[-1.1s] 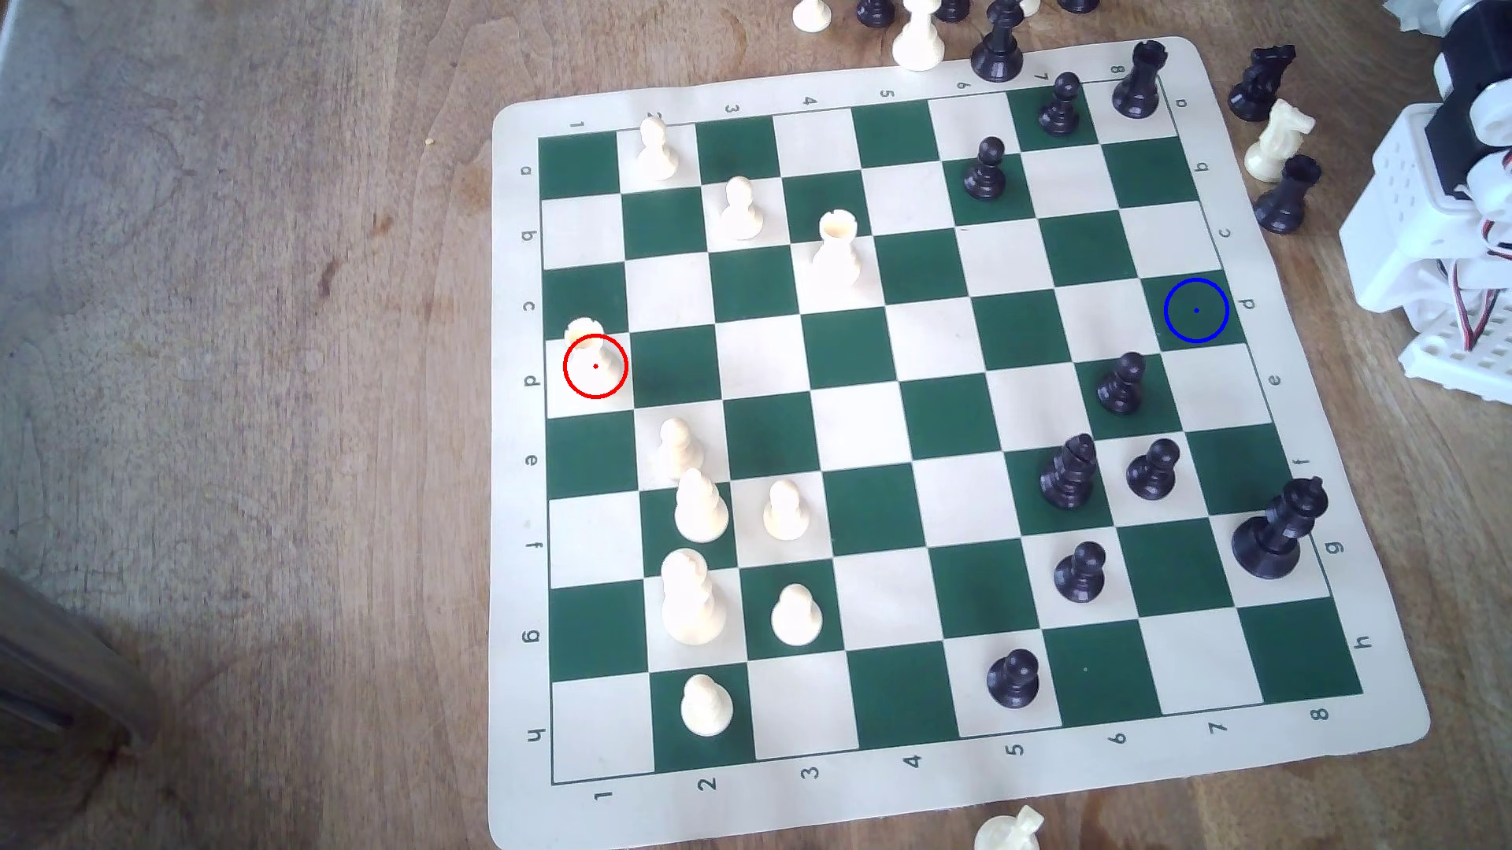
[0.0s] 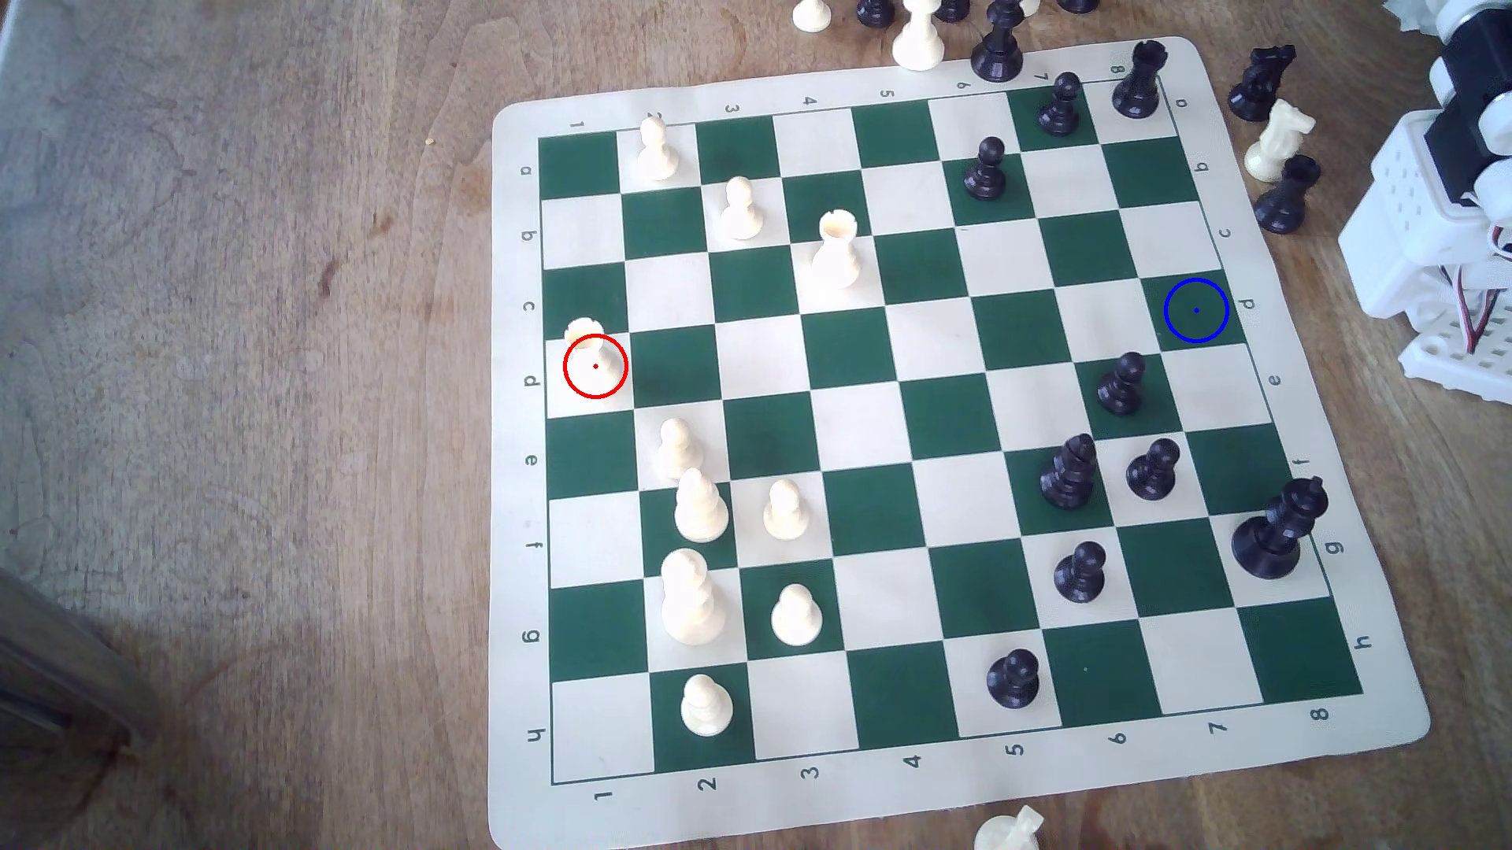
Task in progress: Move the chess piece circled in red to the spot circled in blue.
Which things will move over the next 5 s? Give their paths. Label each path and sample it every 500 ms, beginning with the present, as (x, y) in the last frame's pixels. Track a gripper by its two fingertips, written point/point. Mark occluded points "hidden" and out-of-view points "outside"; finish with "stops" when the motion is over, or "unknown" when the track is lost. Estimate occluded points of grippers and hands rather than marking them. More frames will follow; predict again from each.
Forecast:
gripper: outside outside (915, 122)/(915, 122) (687, 269)/(681, 237) (584, 303)/(579, 261) (575, 316)/(574, 272) (569, 293)/(574, 253) (576, 338)/(580, 298) (579, 354)/(583, 314) (573, 355)/(576, 322) (578, 356)/(580, 339)

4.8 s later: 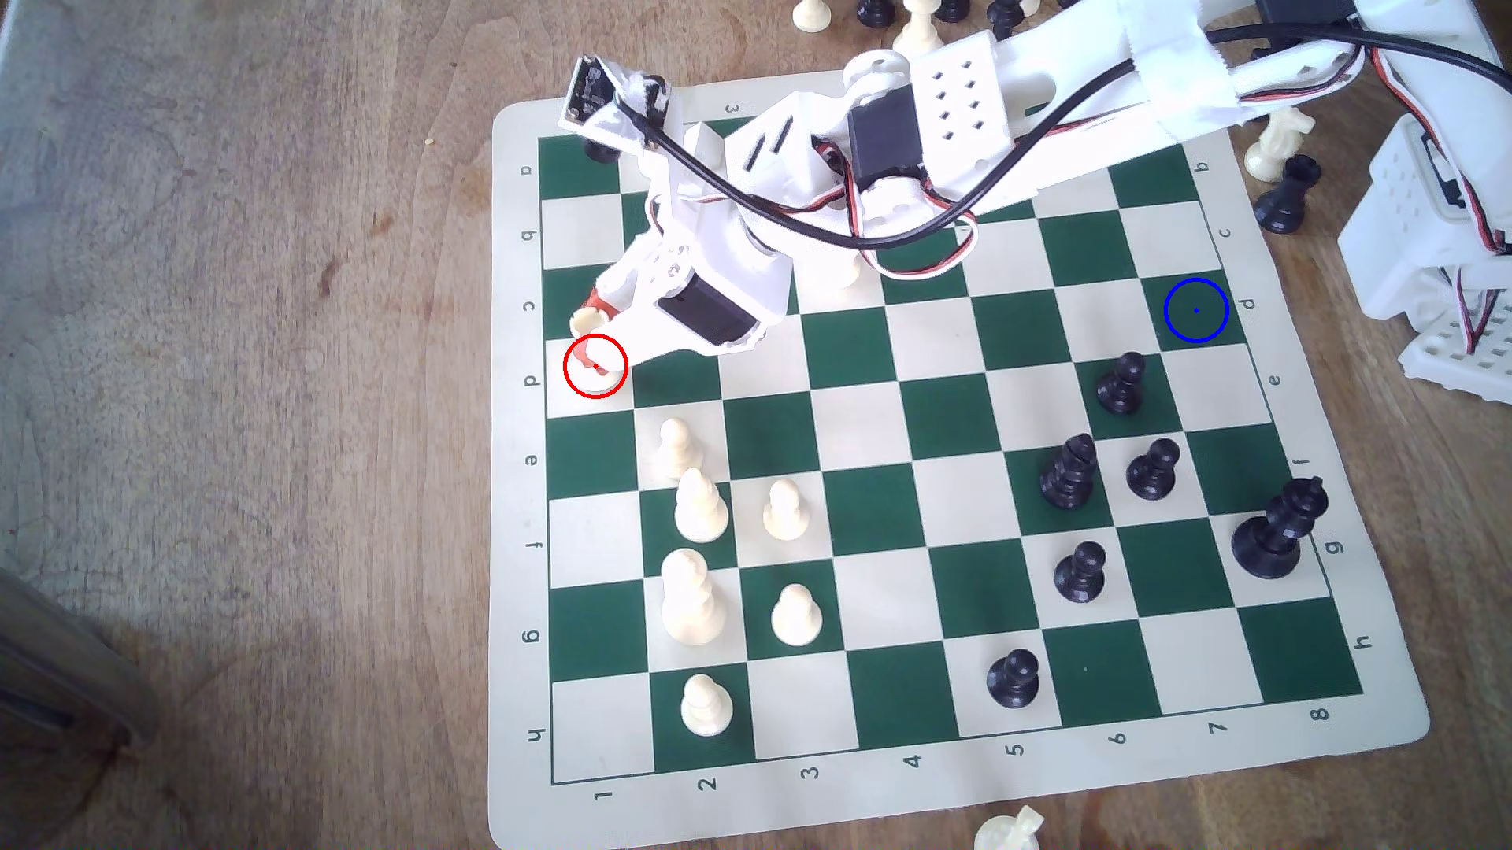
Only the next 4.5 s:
white rook: (593, 352) (593, 349) (647, 255) (854, 161) (1068, 164) (1166, 224) (1187, 272) (1195, 296) stops
gripper: (578, 356)/(580, 339) (576, 354)/(579, 337) (562, 262)/(565, 245) (852, 126)/(852, 107) (1093, 161)/(1094, 143) (1173, 236)/(1171, 219) (1204, 298)/(1200, 280) (1195, 308)/(1191, 291) (1196, 310)/(1188, 284) (1180, 304)/(1170, 266)

